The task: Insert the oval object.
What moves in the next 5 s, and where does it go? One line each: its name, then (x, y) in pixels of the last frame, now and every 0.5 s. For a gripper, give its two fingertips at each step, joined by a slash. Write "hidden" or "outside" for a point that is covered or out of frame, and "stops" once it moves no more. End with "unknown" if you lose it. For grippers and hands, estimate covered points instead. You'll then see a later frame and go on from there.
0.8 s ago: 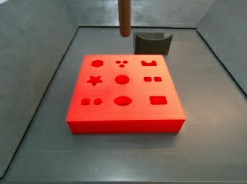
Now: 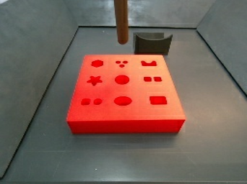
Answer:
brown oval peg: (122, 15) (127, 21) (132, 26) (131, 30) (134, 30) (136, 29) (139, 29) (137, 33) (138, 35) (137, 41) (133, 48)
gripper: outside outside (138, 11)/(118, 7) (138, 16)/(120, 11) (129, 29)/(115, 20) (128, 30)/(117, 20) (139, 6)/(131, 1) (135, 9)/(130, 4) (136, 13)/(133, 7) (134, 18)/(134, 11) (128, 37)/(129, 25)

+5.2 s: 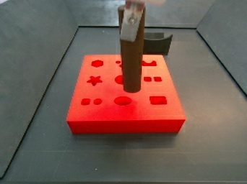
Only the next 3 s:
brown oval peg: (132, 50) (127, 56) (124, 65) (124, 63) (123, 64) (121, 70) (119, 77)
gripper: (126, 40)/(128, 28) (121, 48)/(123, 36) (119, 57)/(121, 46) (120, 51)/(122, 40) (118, 58)/(120, 46) (115, 61)/(117, 50) (114, 70)/(115, 58)

